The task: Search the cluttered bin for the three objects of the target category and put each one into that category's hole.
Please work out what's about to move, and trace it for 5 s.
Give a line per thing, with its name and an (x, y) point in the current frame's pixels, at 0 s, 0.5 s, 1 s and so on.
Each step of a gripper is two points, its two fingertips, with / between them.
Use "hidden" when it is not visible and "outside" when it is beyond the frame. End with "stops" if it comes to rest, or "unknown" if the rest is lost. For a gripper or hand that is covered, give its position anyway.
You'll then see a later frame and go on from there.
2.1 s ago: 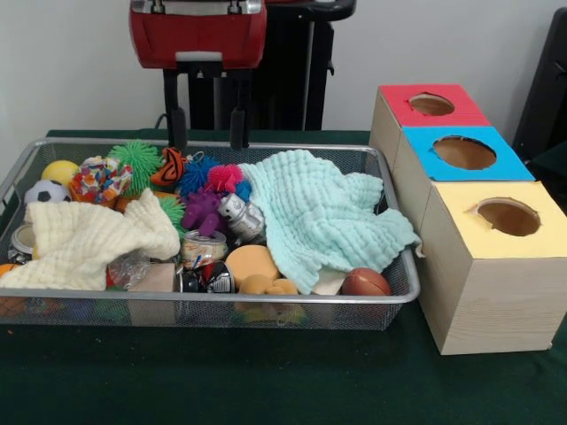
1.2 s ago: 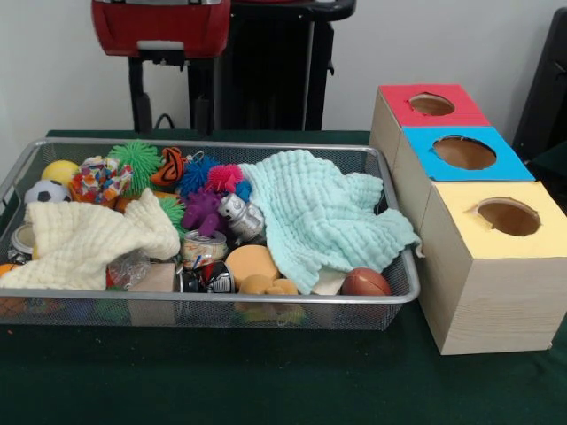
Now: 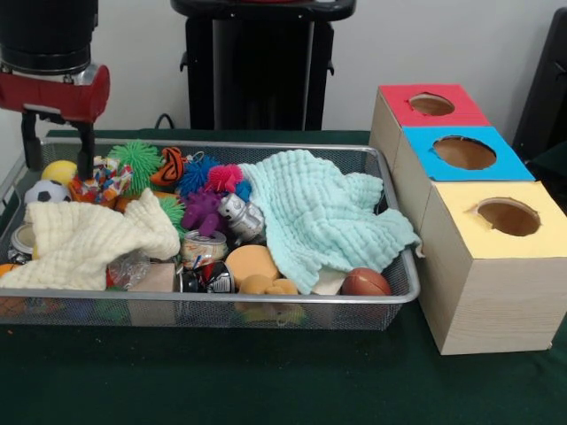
crumpled multicolored polka-dot paper: (100, 181) (100, 181) (100, 181) (100, 181) (100, 180) (98, 178) (95, 173) (87, 164) (77, 132) (71, 122) (110, 150)
large green spiky ball: (135, 166) (135, 166) (135, 166) (135, 166) (135, 167) (136, 168) (135, 168) (127, 168) (113, 162) (113, 150) (149, 183)
gripper: (74, 178)/(34, 172) (68, 181)/(30, 174) (90, 183)/(54, 177) (120, 180)/(87, 175) (123, 187)/(93, 181) (123, 187)/(94, 180) (98, 179)/(96, 179) (92, 169)/(92, 169) (79, 130)/(79, 130) (69, 124)/(69, 124) (118, 157)/(118, 157)

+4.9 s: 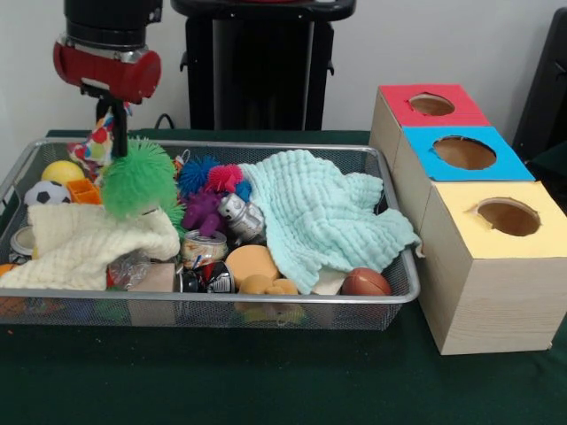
crumpled multicolored polka-dot paper: (98, 146) (158, 166) (175, 181) (173, 184) (154, 193) (145, 192) (146, 196) (150, 201) (159, 202) (150, 190) (162, 159)
large green spiky ball: (138, 178) (192, 203) (206, 212) (207, 214) (200, 218) (198, 216) (198, 216) (202, 216) (206, 213) (192, 210) (198, 206)
gripper: (106, 152)/(106, 152) (165, 175)/(165, 175) (192, 189)/(181, 186) (207, 196)/(176, 189) (179, 207)/(149, 199) (136, 191)/(105, 182) (128, 197)/(97, 188) (164, 219)/(135, 212) (159, 215)/(147, 212) (137, 202)/(137, 202) (159, 158)/(159, 158)

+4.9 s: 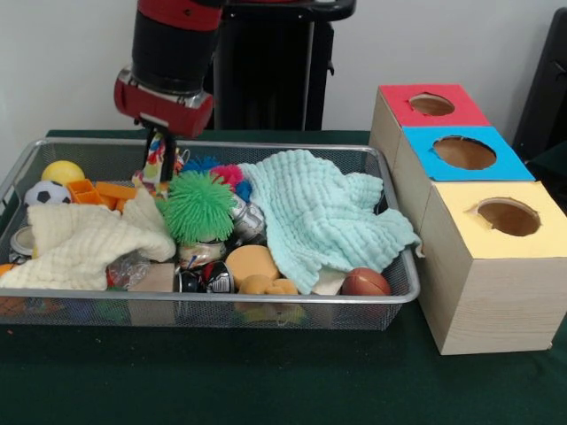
crumpled multicolored polka-dot paper: (157, 166) (184, 129) (223, 129) (254, 132) (218, 175) (181, 212) (178, 214) (184, 210) (183, 211) (168, 215) (151, 215)
large green spiky ball: (197, 207) (201, 200) (243, 204) (273, 208) (245, 231) (227, 234) (231, 234) (237, 234) stops
gripper: (148, 176)/(148, 176) (175, 133)/(175, 133) (207, 134)/(207, 134) (247, 135)/(247, 135) (210, 180)/(210, 180) (164, 224)/(164, 224) (183, 232)/(160, 221) (194, 233)/(166, 220) (197, 223)/(168, 210) (169, 205)/(169, 205) (131, 202)/(131, 202)

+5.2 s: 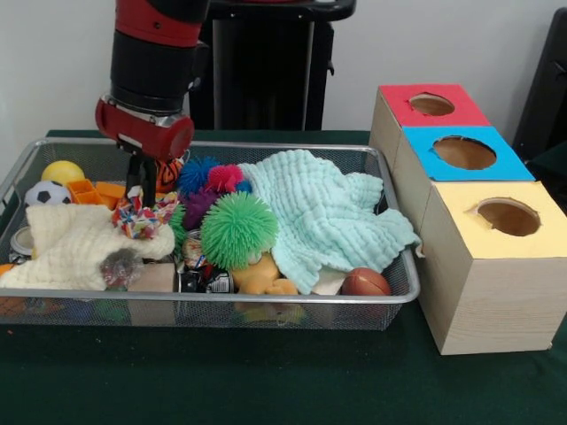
crumpled multicolored polka-dot paper: (144, 214) (219, 175) (284, 120) (297, 111) (321, 118) (371, 133) (443, 155) (487, 175) (504, 189) (518, 187) (529, 184)
gripper: (130, 202)/(130, 202) (215, 157)/(215, 157) (278, 101)/(278, 101) (289, 95)/(289, 95) (318, 104)/(318, 104) (380, 120)/(380, 120) (443, 138)/(443, 138) (479, 157)/(479, 157) (497, 171)/(497, 171) (514, 170)/(514, 170) (521, 165)/(521, 165)

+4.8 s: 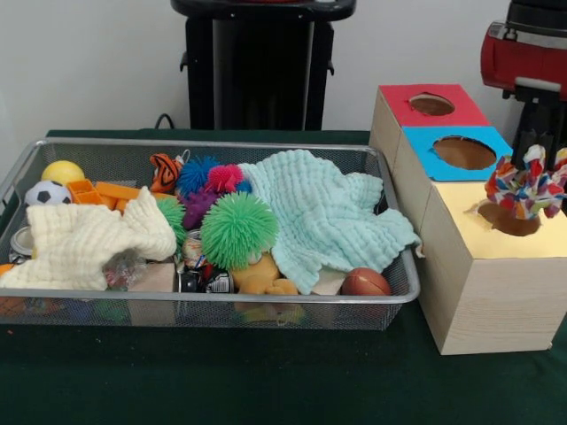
crumpled multicolored polka-dot paper: (528, 184) (530, 186) (521, 203) (519, 214) (520, 216) (519, 214) (520, 213) (522, 201) (523, 208) stops
gripper: (521, 167)/(521, 167) (522, 168)/(522, 168) (511, 186)/(511, 186) (510, 200)/(510, 200) (512, 210)/(512, 210) (517, 217)/(500, 210) (524, 211)/(489, 197) (511, 184)/(477, 169) (483, 167)/(448, 151) (416, 175)/(381, 157) (367, 182)/(334, 162)

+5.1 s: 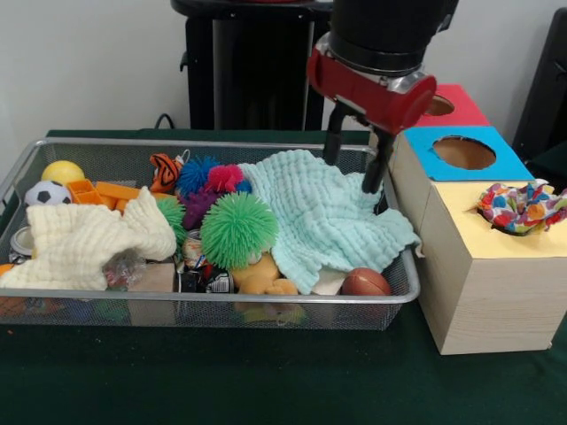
gripper: (368, 182)/(335, 162) (337, 190)/(305, 169) (384, 186)/(348, 167) (443, 181)/(404, 164) (507, 178)/(465, 164) (549, 170)/(505, 157) (504, 173)/(482, 164) (463, 177)/(463, 177) (474, 186)/(474, 186) (489, 182)/(489, 182) (514, 179)/(514, 179)

